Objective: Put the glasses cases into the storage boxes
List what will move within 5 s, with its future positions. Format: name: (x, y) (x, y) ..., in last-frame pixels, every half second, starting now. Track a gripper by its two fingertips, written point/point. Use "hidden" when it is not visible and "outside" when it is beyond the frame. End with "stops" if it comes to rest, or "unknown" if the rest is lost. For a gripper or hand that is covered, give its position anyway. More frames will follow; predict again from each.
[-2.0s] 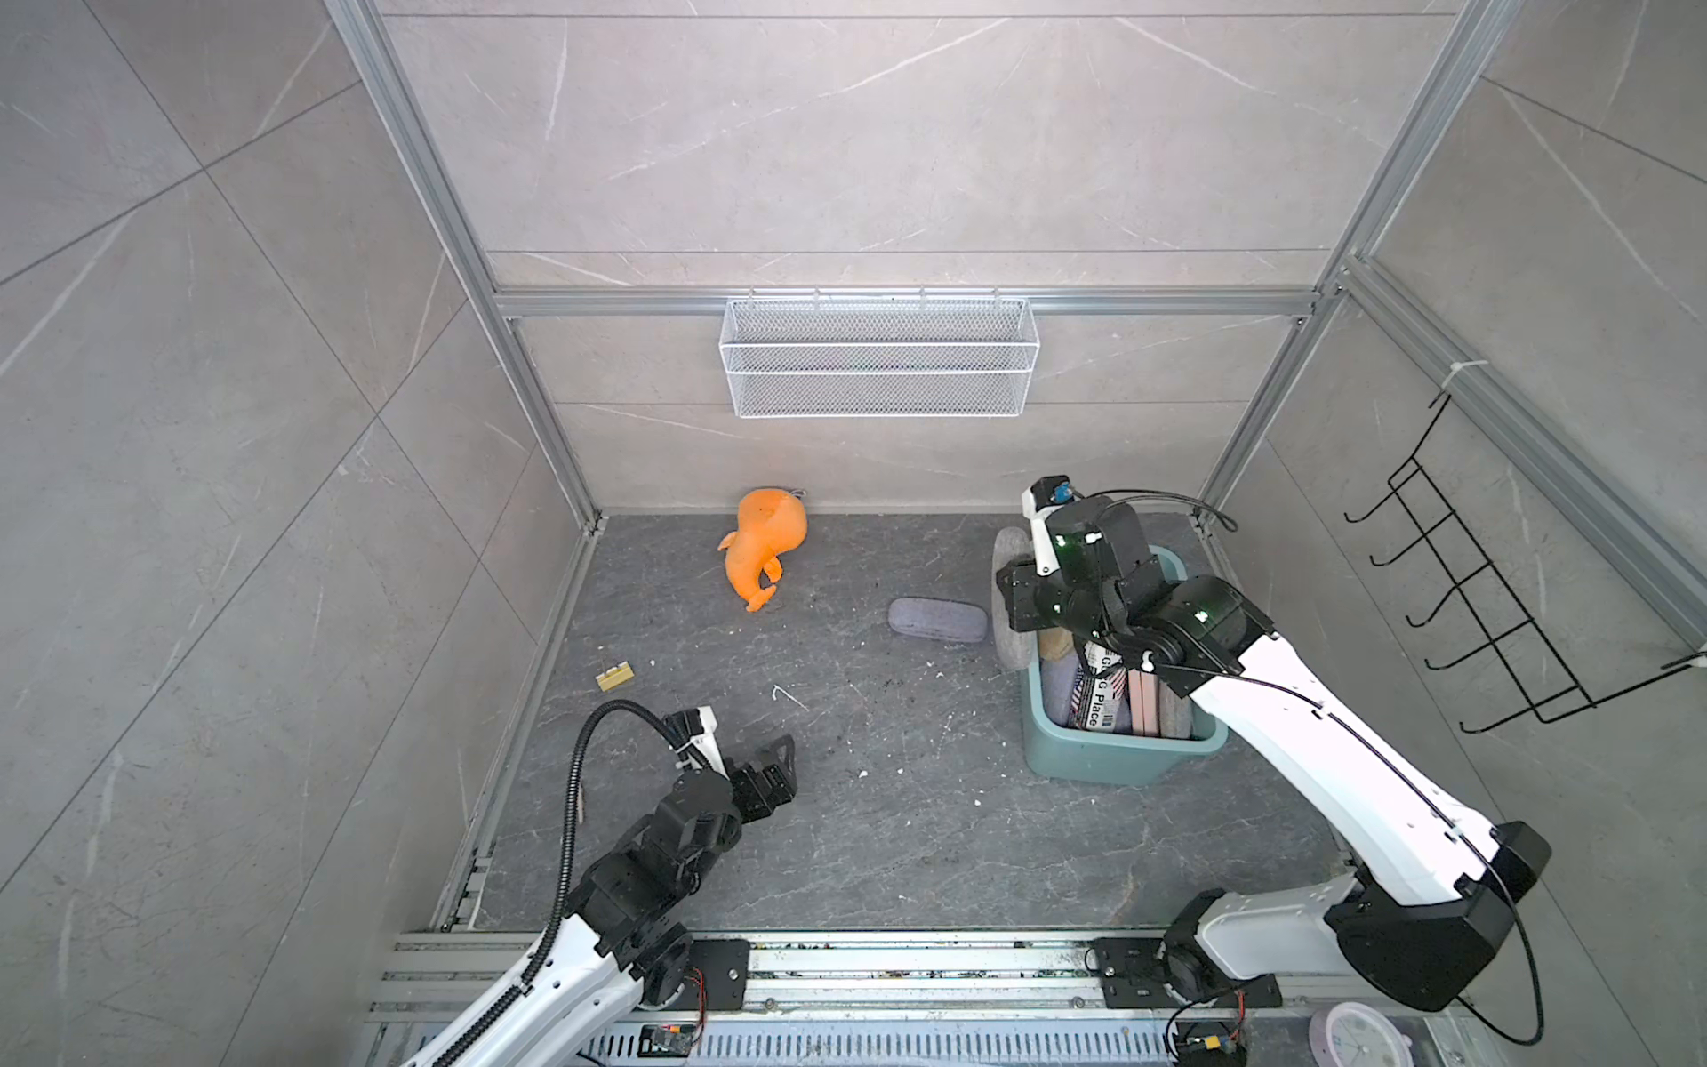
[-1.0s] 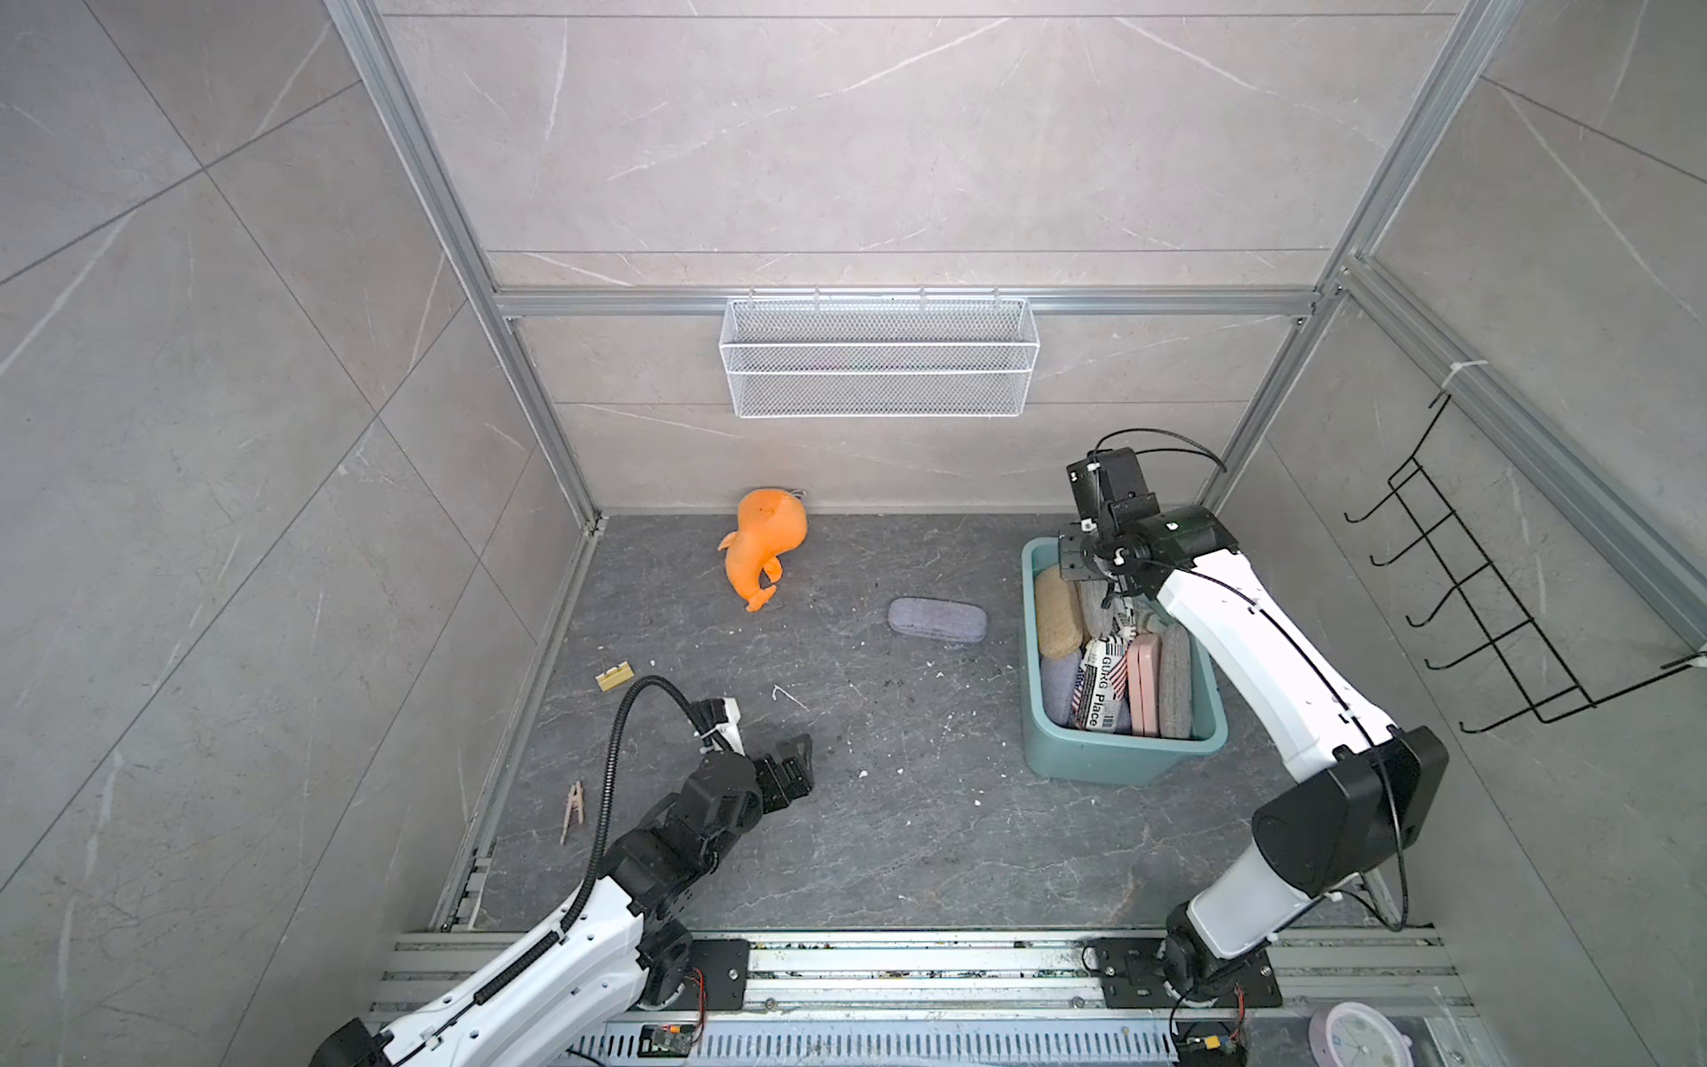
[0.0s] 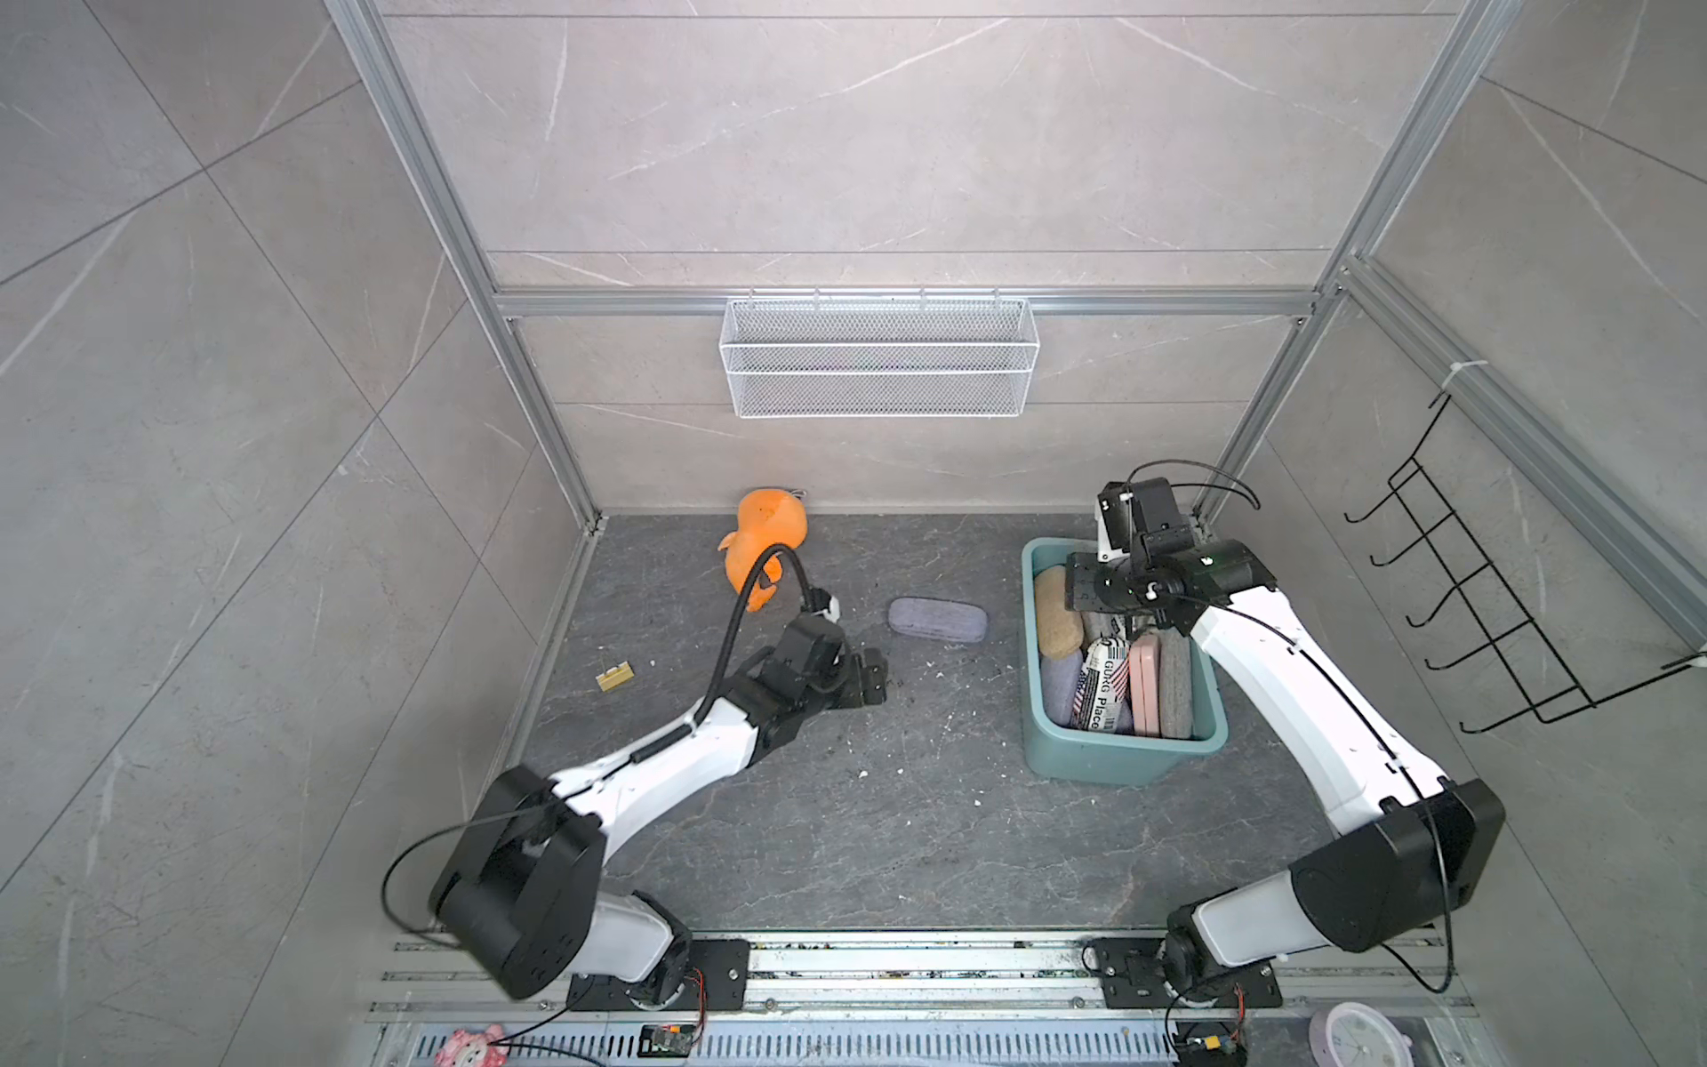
lavender glasses case: (936, 619) (936, 619) (940, 622) (948, 635) (952, 640) (952, 654) (912, 686) (919, 650) (921, 634) (976, 615) (1140, 594)
robot's left gripper: (824, 671)/(885, 666) (888, 587)/(942, 596) (905, 607)/(952, 618) (912, 643)/(959, 656) (914, 645)/(968, 662) (937, 643)/(984, 660) (899, 679)/(935, 690) (913, 660)/(945, 669) (915, 650)/(947, 661) (876, 683)/(921, 703) (821, 716)/(872, 730)
robot's right gripper: (1067, 584)/(1112, 586) (1045, 618)/(1097, 620) (1036, 620)/(1086, 622) (1043, 632)/(1095, 633) (1043, 640)/(1097, 641) (1043, 641)/(1097, 642) (1039, 638)/(1084, 641) (946, 642)/(987, 639) (908, 624)/(927, 624) (954, 577)/(977, 577) (1139, 539)/(1170, 540)

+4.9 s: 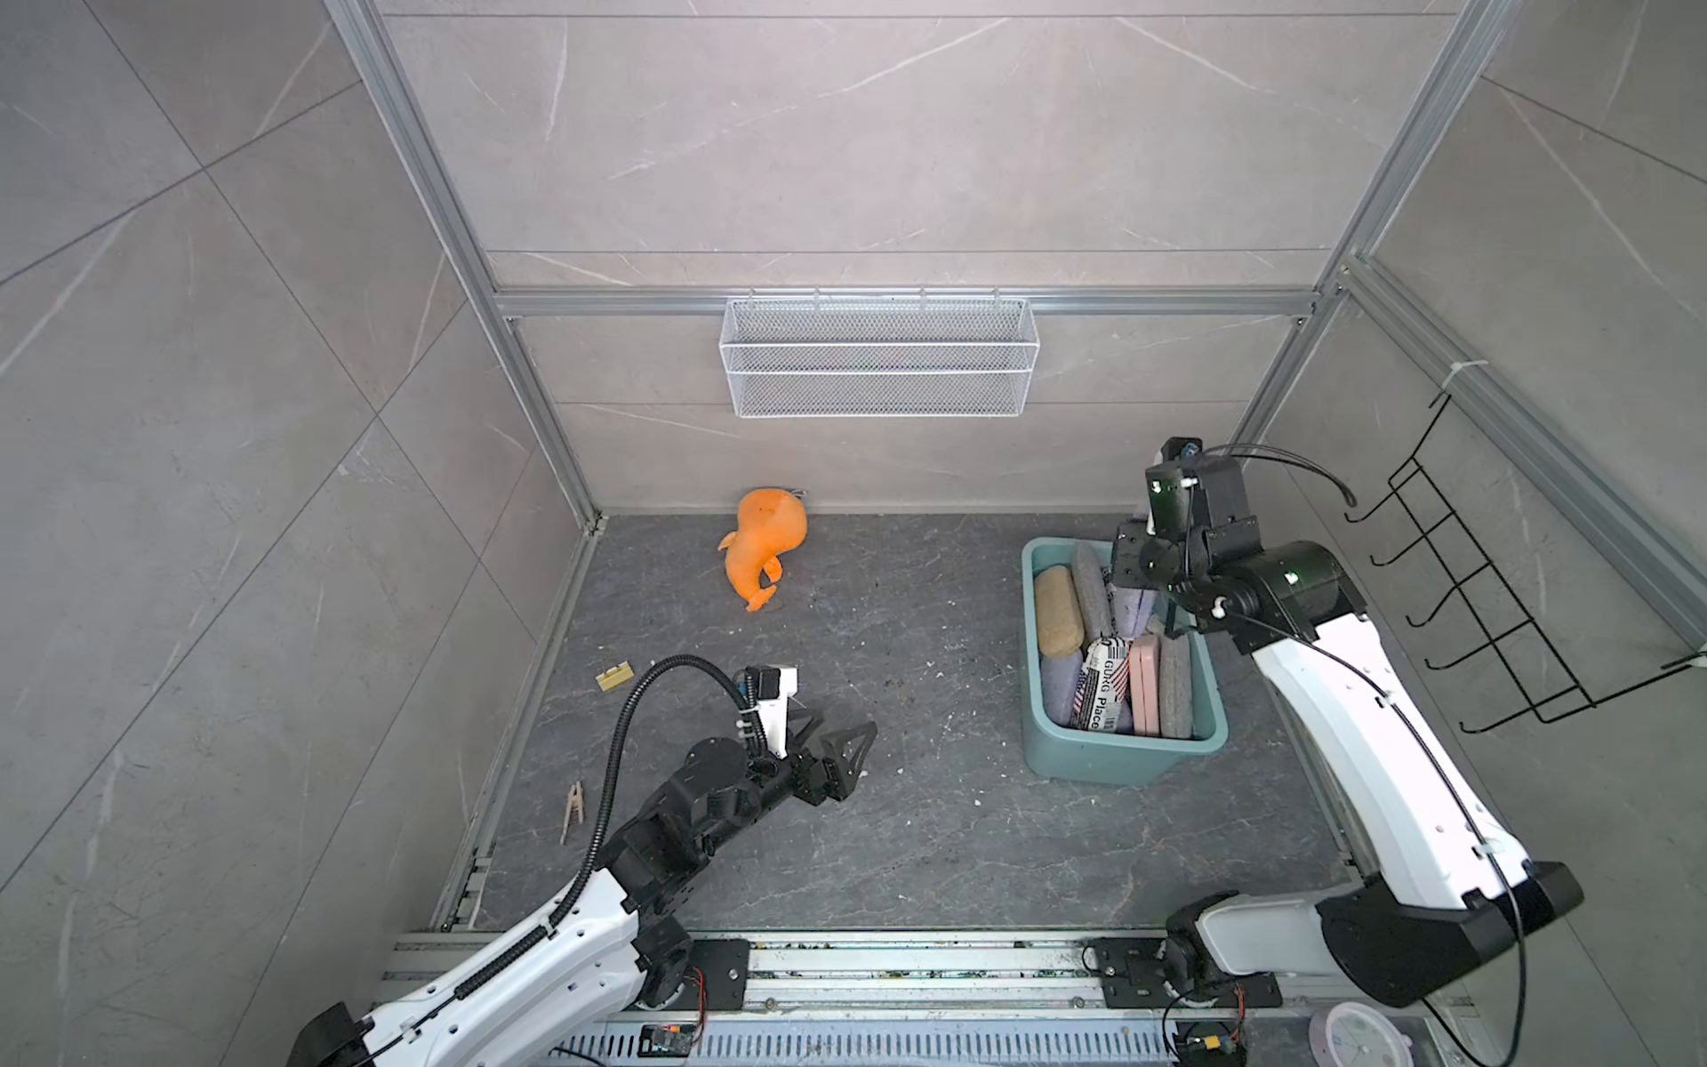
grey glasses case: (1091, 595) (1091, 595) (1091, 595) (1091, 595) hidden hidden (1061, 603) (960, 609) (908, 608) stops
lavender glasses case: (1136, 590) (1145, 605) (1144, 609) (1146, 609) (1144, 603) (1146, 603) (1119, 611) (1017, 612) (967, 608) stops
teal storage box: (1120, 662) (1120, 662) (1120, 662) (1120, 662) (1120, 662) (1119, 662) (1090, 672) (990, 678) (938, 675) stops
robot's left gripper: (823, 712)/(874, 727) (816, 721)/(869, 733) (818, 723)/(874, 735) (821, 725)/(876, 736) (778, 735)/(838, 737) (760, 738)/(822, 737) (749, 741)/(811, 738) (723, 740)/(787, 732) (718, 737)/(781, 729) (723, 738)/(789, 729) (745, 732)/(811, 724)
robot's right gripper: (1128, 541)/(1159, 543) (1125, 558)/(1153, 556) (1110, 579)/(1146, 575) (1100, 586)/(1143, 585) (1029, 663)/(1067, 663) (1021, 682)/(1040, 682) (1013, 694)/(1024, 693) (886, 720)/(898, 719) (832, 692)/(871, 684) (880, 673)/(917, 661) (1019, 671)/(1050, 665)

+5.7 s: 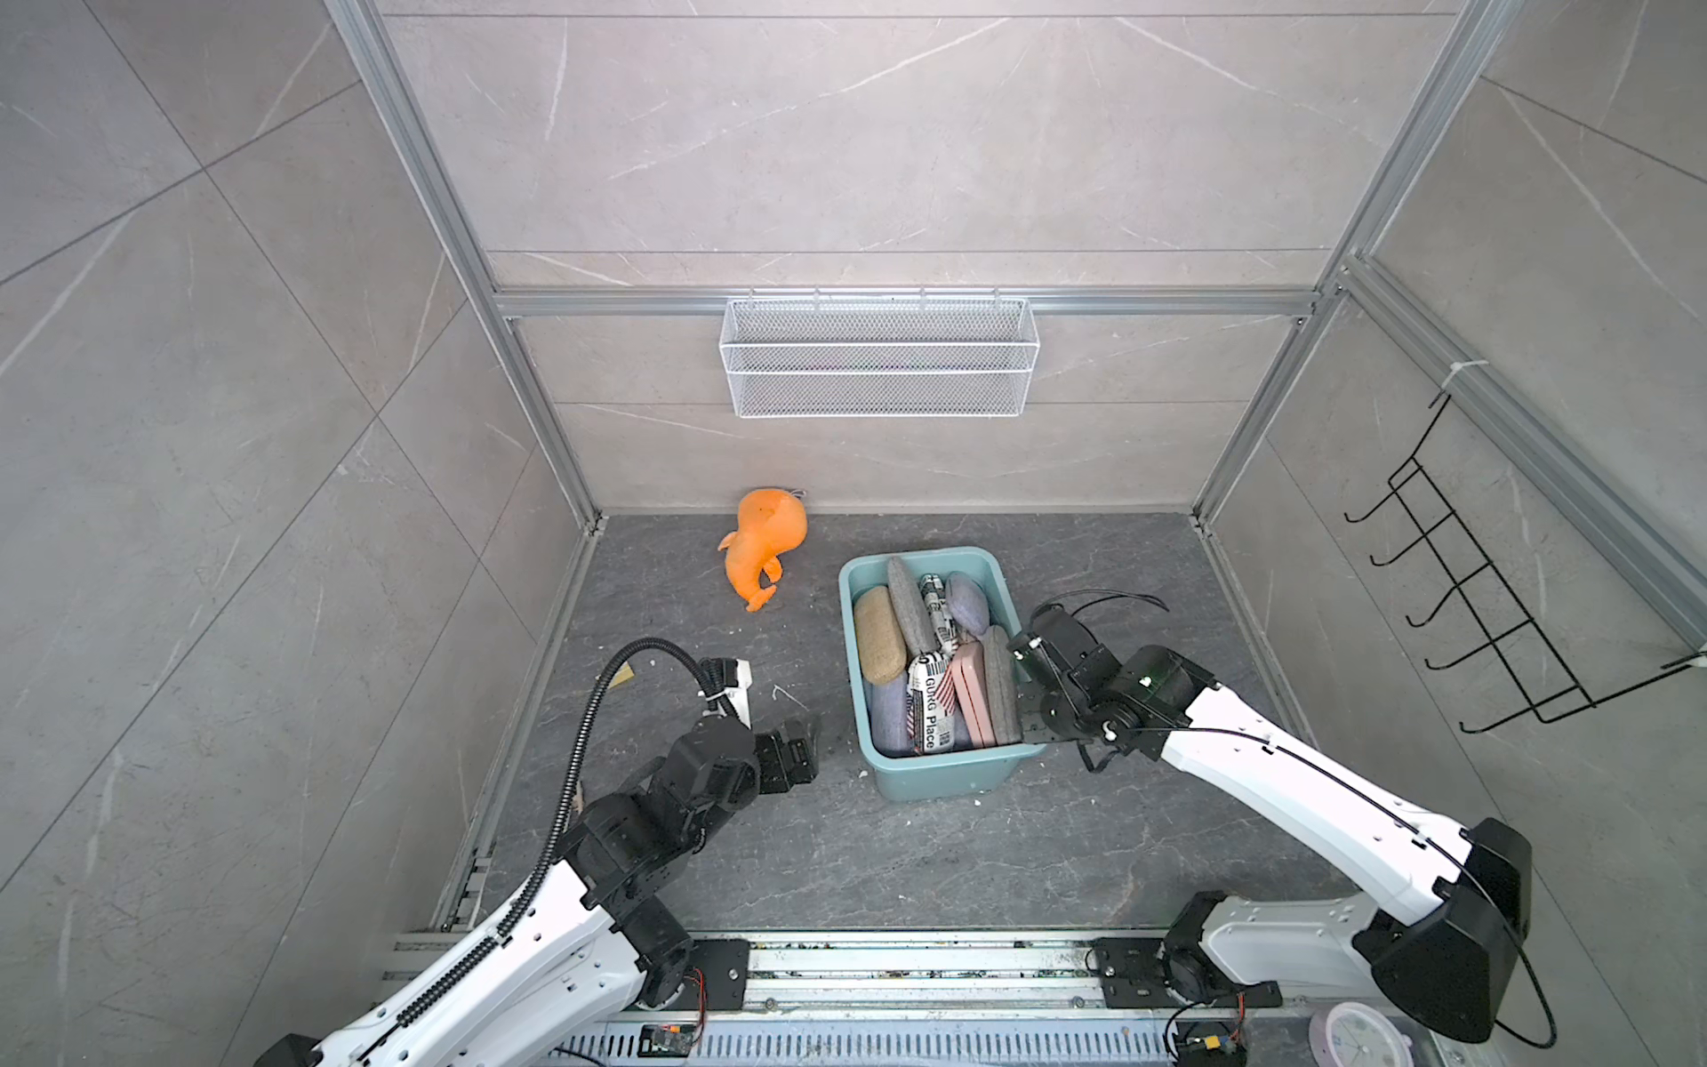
robot's left gripper: (753, 728)/(818, 720) (748, 724)/(813, 717) (725, 702)/(797, 698) (714, 699)/(792, 692) (708, 690)/(787, 683) (702, 690)/(776, 684) (634, 689)/(706, 669) (624, 693)/(693, 680) (639, 672)/(705, 664) stops
robot's right gripper: (1036, 709)/(1047, 708) (1027, 725)/(1043, 726) (1025, 674)/(1091, 666) (1075, 607)/(1141, 607) (1093, 571)/(1174, 571) (1125, 568)/(1194, 578) (1138, 609)/(1201, 619) (1125, 659)/(1184, 669) (1066, 657)/(1125, 654) stops

